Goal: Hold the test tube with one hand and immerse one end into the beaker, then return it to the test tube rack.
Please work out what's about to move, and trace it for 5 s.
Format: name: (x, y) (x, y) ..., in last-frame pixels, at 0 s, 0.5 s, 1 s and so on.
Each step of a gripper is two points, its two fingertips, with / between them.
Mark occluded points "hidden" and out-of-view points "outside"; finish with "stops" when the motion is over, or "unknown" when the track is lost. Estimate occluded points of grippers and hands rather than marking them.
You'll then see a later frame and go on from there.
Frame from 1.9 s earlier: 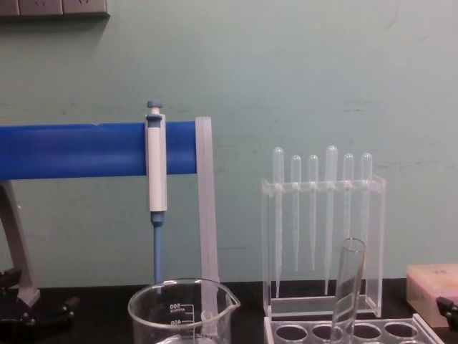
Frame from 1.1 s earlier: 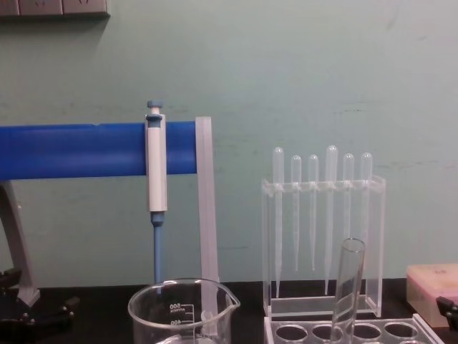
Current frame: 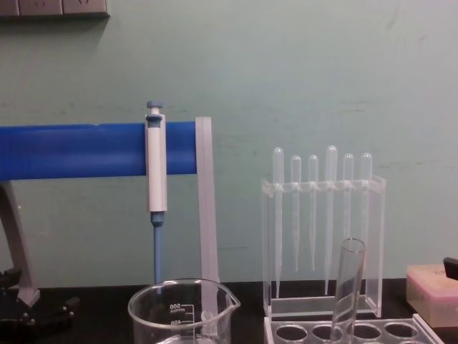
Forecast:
glass test tube: (343, 322) (343, 322) (343, 322) (343, 322) (343, 322) (343, 322) (343, 322) (343, 322) (341, 303) (340, 261) (313, 225)
robot's right gripper: (451, 268)/outside (453, 296)/outside (430, 323)/(435, 262) (382, 327)/(384, 263) (335, 324)/(341, 262) (331, 324)/(337, 265) (332, 308)/(335, 274) (336, 297)/(338, 282) (336, 284)/(337, 270) (334, 225)/(336, 214) (321, 179)/(324, 170)

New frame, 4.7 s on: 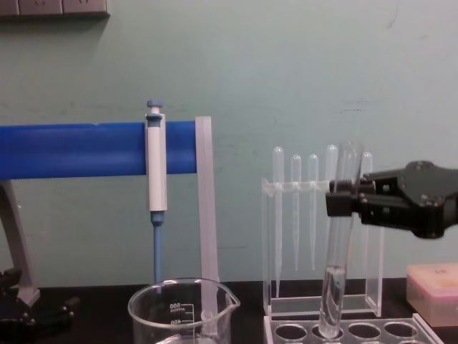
glass test tube: (339, 242) (296, 214) (252, 187) (209, 159) (191, 221) (189, 266) (191, 285) (190, 297) (191, 301) (192, 303) (193, 305)
robot's right gripper: (332, 204)/(334, 194) (311, 161)/(314, 153) (263, 116)/(267, 110) (199, 117)/(205, 112) (181, 178)/(187, 171) (178, 234)/(184, 225) (184, 252)/(191, 243) (181, 264)/(187, 254) (183, 271)/(189, 261) stops

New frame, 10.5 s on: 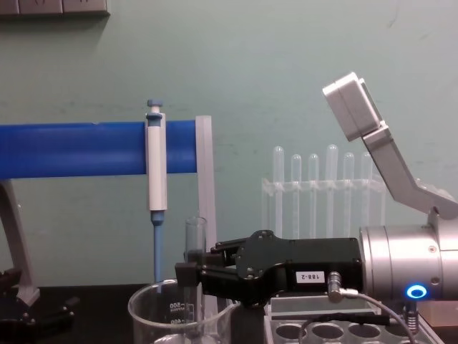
glass test tube: (193, 305) (193, 305) (193, 305) (193, 305) (193, 305) (192, 298) (190, 257) (198, 206) (232, 162) (282, 162) (346, 199)
robot's right gripper: (183, 273)/(189, 263) (183, 273)/(189, 263) (183, 273)/(189, 263) (183, 273)/(189, 263) (183, 273)/(189, 263) (182, 271)/(188, 261) (177, 222)/(183, 213) (189, 163)/(194, 155) (223, 110)/(227, 103) (275, 117)/(279, 110) (340, 159)/(343, 150)

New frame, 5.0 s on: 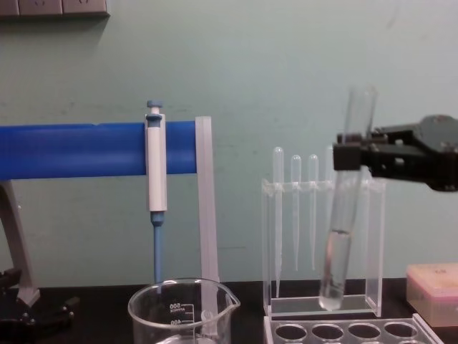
glass test tube: (346, 199) (358, 229) (356, 249) (353, 268) (349, 287) (348, 296) (347, 305) (345, 314) (342, 322) stops
robot's right gripper: (340, 159)/(343, 150) (351, 192)/(354, 184) (350, 216)/(353, 206) (345, 233)/(349, 224) (341, 257)/(345, 247) (336, 271)/(339, 260) (338, 282)/(341, 271) (338, 283)/(341, 272) (332, 291)/(341, 264) (327, 293)/(341, 246) (320, 218)/(336, 173)

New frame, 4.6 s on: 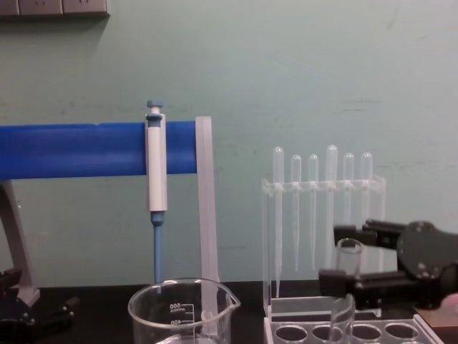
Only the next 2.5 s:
robot's right gripper: (325, 284)/(338, 236) (330, 193)/(353, 151) (414, 222)/outside (400, 254)/(450, 235) (404, 257)/(454, 238) (405, 259)/(455, 239)

